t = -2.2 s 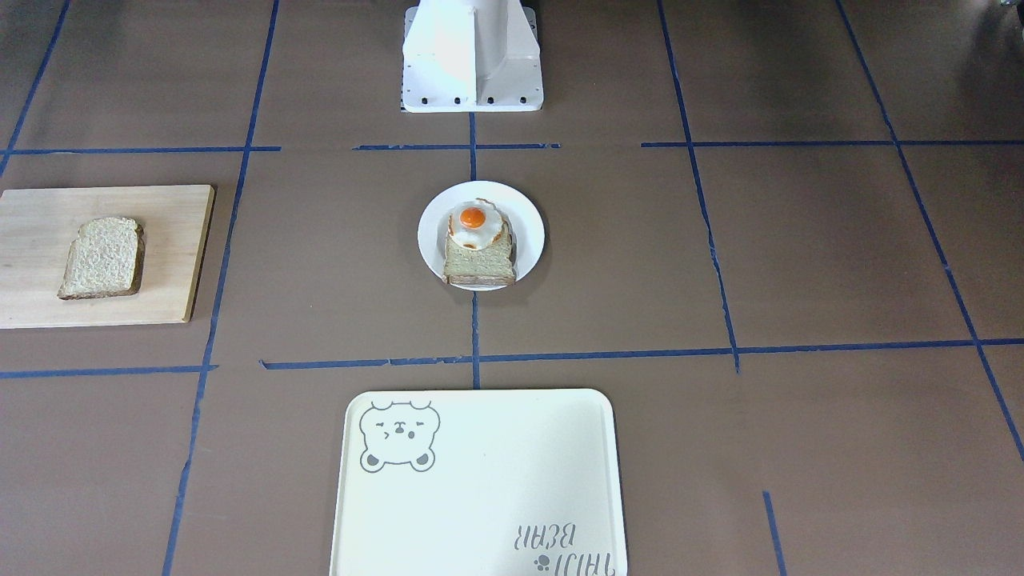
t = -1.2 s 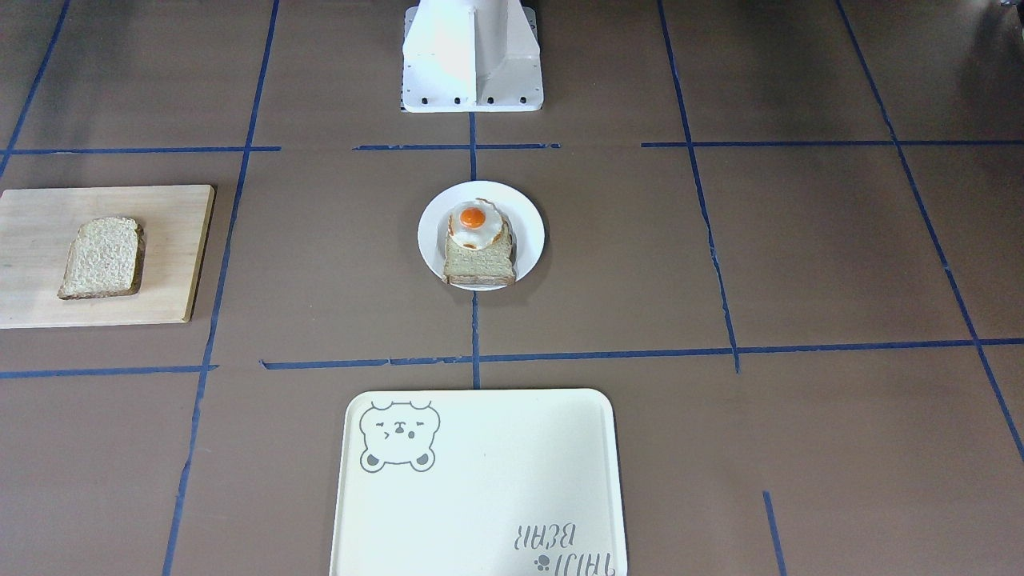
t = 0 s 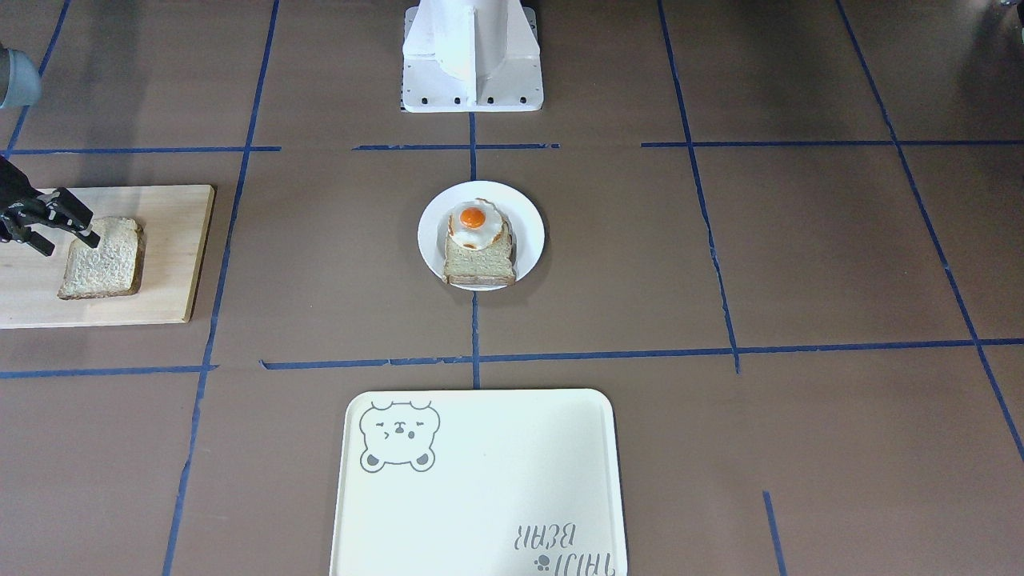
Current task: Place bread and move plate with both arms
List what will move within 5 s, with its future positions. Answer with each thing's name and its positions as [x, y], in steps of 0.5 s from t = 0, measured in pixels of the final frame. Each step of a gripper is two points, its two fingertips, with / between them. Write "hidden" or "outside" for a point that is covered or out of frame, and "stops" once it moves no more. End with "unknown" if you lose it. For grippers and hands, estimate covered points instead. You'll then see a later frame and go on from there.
top bread slice: [102, 258] [102, 258] [111, 254] [137, 246] [193, 240] [288, 253] [373, 252] [447, 237] [483, 233] stops
robot's right gripper: [97, 245]/[54, 253] [104, 245]/[68, 252] [98, 244]/[90, 246] [107, 235]/[105, 235] [150, 223]/[149, 223] [253, 236]/[251, 237] [403, 226]/[402, 226] [456, 207]/[455, 207] [459, 212]/[458, 212] [457, 217]/[438, 221] [394, 240]/[339, 245]

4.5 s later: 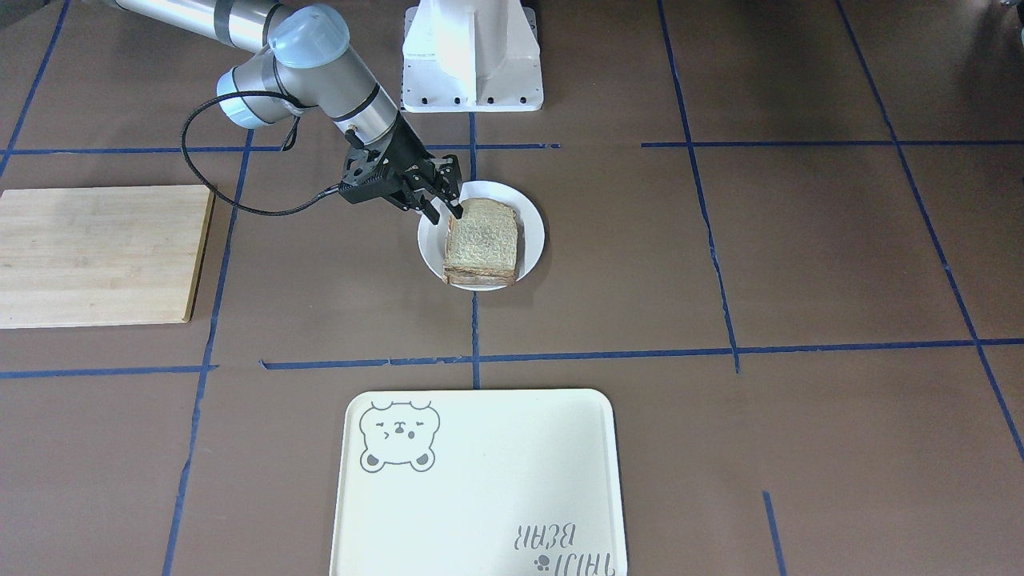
robot's left gripper: outside/[1021, 186] outside/[1022, 190] outside outside/[1019, 214] [944, 244]/[891, 223] [724, 241]/[685, 224] [589, 218]/[556, 202] [541, 222]/[518, 212] [532, 225]/[521, 221] [527, 223]/[519, 220] [518, 221]/[515, 219]
robot's right gripper: [458, 215]/[442, 220] [403, 238]/[351, 243] [225, 241]/[156, 255] outside outside stops

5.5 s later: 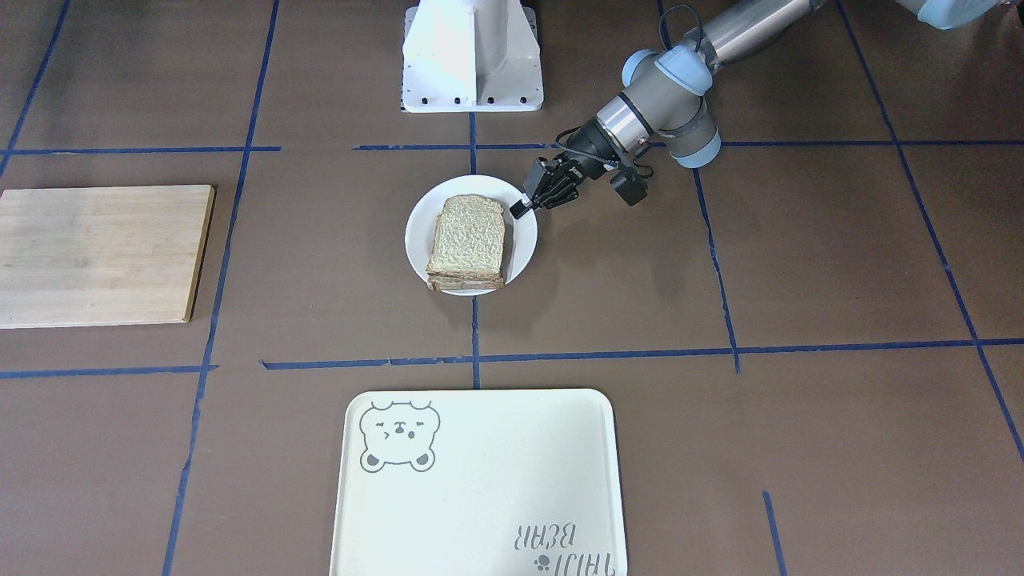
top bread slice: [467, 237] [482, 327] [498, 418] [503, 470] [504, 506] stops
round white plate: [470, 235] [483, 321] [495, 408] [500, 458] [501, 492] stops
bottom bread slice: [467, 250] [482, 339] [498, 429] [503, 479] [504, 513] stops
robot's left gripper: [516, 215]/[514, 215] [523, 254]/[522, 254] [534, 378]/[533, 378] [533, 441]/[532, 442] [535, 434]/[521, 445] [595, 409]/[565, 422] [723, 380]/[675, 378] [900, 331]/[834, 316] outside/[964, 226] outside/[1019, 175] outside/[1022, 165]

